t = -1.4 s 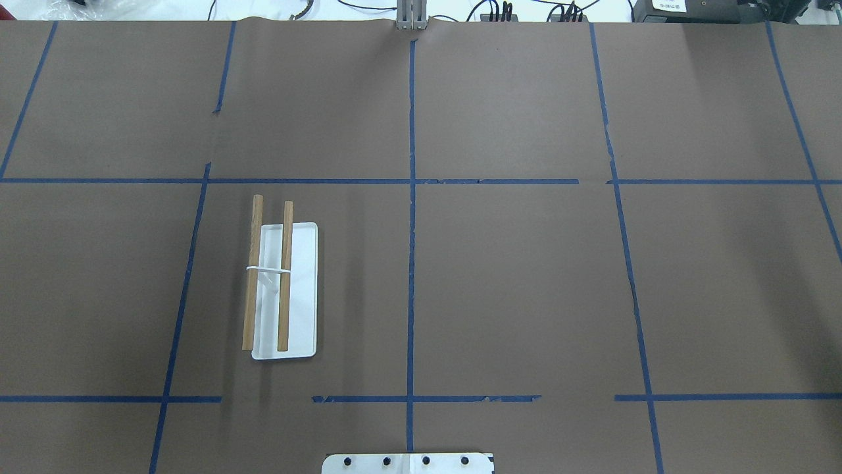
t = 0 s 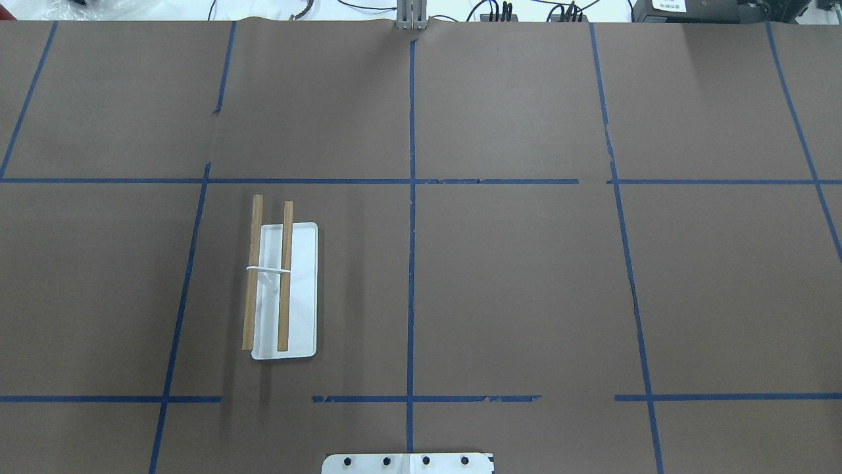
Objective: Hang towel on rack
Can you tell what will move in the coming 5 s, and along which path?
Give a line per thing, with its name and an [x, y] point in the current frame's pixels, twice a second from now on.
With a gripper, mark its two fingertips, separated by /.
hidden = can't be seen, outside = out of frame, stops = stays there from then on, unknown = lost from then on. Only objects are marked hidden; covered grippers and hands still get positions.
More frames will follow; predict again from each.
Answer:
purple towel: hidden hidden hidden hidden hidden hidden hidden hidden hidden [631, 161] [565, 182]
robot's left gripper: outside outside outside outside outside outside outside outside outside outside [126, 96]/[169, 84]
robot's right gripper: outside outside outside outside outside outside outside outside outside [704, 104]/[704, 104] [571, 139]/[571, 138]

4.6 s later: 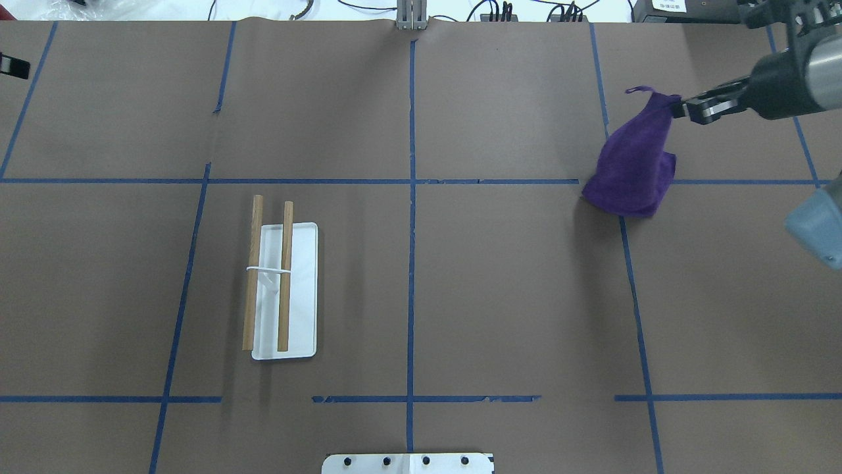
purple towel: [631, 161] [549, 187] [483, 210] [450, 239] [422, 238] [406, 231] [404, 226] [407, 236] [408, 248] [384, 246] [328, 242]
robot's left gripper: outside/[31, 72] [167, 104]/[210, 86] [286, 128]/[325, 101] [348, 156]/[380, 131] [378, 191]/[410, 166] [386, 203]/[420, 179] [392, 204]/[416, 187] [402, 196]/[403, 196] [400, 195]/[400, 195] [360, 197]/[360, 196] [277, 203]/[277, 203]
robot's right gripper: [671, 110]/[671, 110] [549, 144]/[550, 143] [480, 181]/[481, 180] [450, 204]/[451, 204] [430, 195]/[431, 194] [414, 182]/[414, 181] [414, 172]/[415, 172] [418, 176]/[419, 175] [423, 199]/[442, 178] [479, 223]/[522, 188] [613, 188]/[659, 163]

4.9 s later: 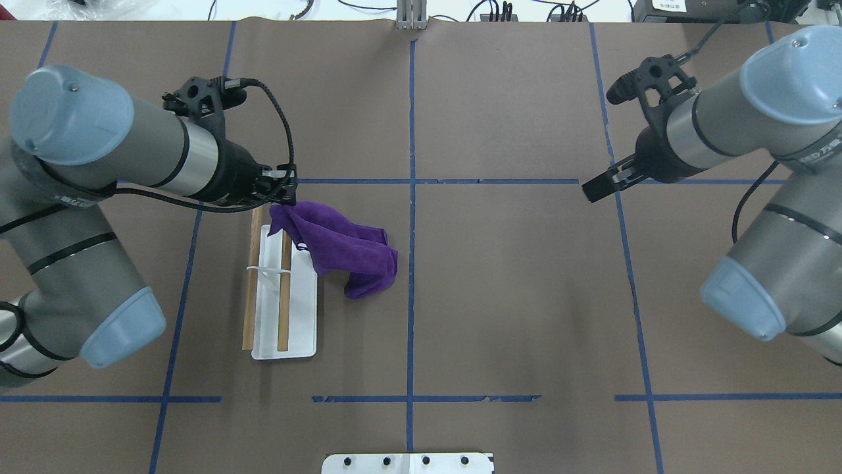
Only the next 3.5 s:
purple towel: [338, 245] [289, 233] [269, 225] [291, 225] stops
robot's left gripper: [294, 200]/[295, 199] [213, 206]/[213, 206] [189, 209]/[190, 209] [155, 203]/[181, 210] outside/[43, 175] outside outside outside
robot's right gripper: [584, 194]/[630, 169] [741, 178]/[783, 147] [825, 191]/outside outside outside outside outside outside

